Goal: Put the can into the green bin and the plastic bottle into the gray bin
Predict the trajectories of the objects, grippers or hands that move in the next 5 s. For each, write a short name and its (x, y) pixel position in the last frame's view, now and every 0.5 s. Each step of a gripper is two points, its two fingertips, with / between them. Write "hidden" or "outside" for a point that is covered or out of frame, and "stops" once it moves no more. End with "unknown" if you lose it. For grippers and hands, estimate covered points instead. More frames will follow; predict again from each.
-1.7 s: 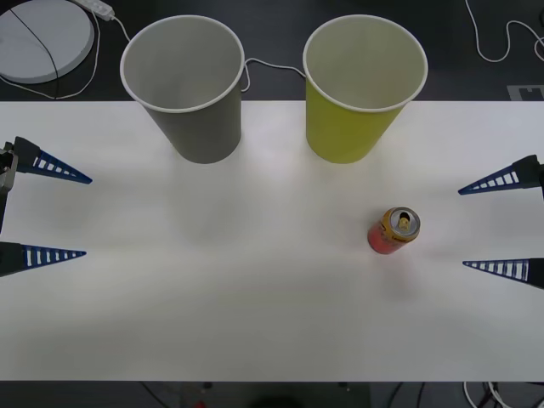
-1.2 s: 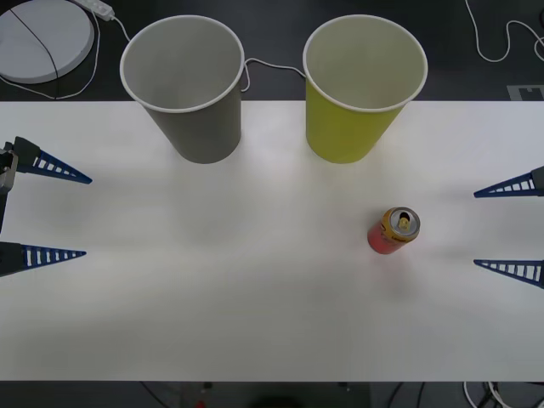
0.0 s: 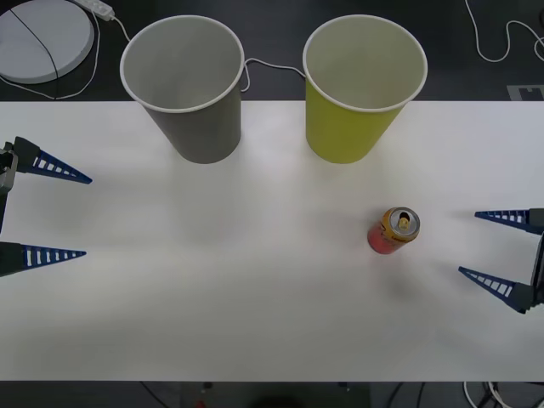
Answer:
red and gold Coca-Cola can: (394, 230) (394, 230) (394, 230) (394, 230) (392, 233) (389, 228) (404, 227) (424, 225) (443, 210) (470, 162) (475, 116)
robot's right gripper: (461, 269)/(475, 218) (414, 269)/(434, 224) (383, 265)/(405, 221) (362, 256)/(385, 213) (358, 248)/(378, 213) (365, 233)/(371, 223) (378, 235)/(383, 224) (406, 235)/(410, 223) (420, 225)/(423, 213) (446, 179)/(450, 168) (448, 136)/(454, 126)

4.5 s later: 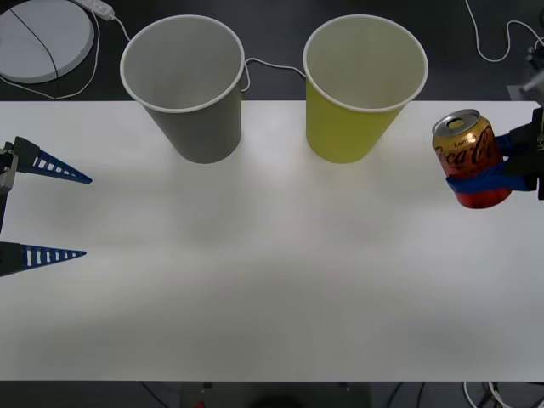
red and gold Coca-Cola can: (472, 159) (474, 113) (451, 63) (428, 46) (404, 28) (366, 78) hidden hidden hidden hidden hidden
robot's right gripper: (448, 174)/(451, 163) (447, 134)/(453, 124) (426, 85)/(434, 76) (400, 50)/(409, 42) (381, 40)/(391, 32) (367, 53)/(395, 23) (389, 54)/(420, 17) (438, 82)/(456, 34) (479, 132)/(481, 71) (500, 189)/(492, 121) (501, 225)/(492, 157)

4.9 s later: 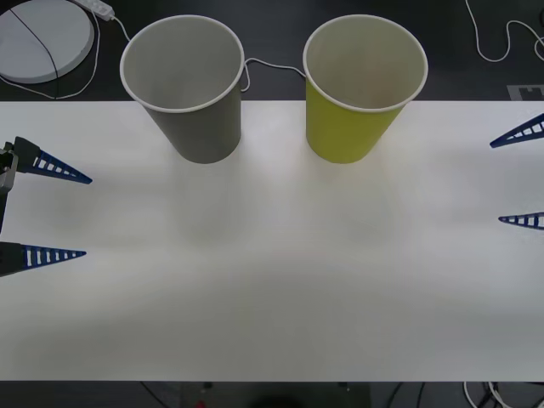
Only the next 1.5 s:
robot's right gripper: (502, 218)/(493, 149) (498, 244)/(489, 176) (500, 258)/(491, 191) (487, 265)/(482, 199)

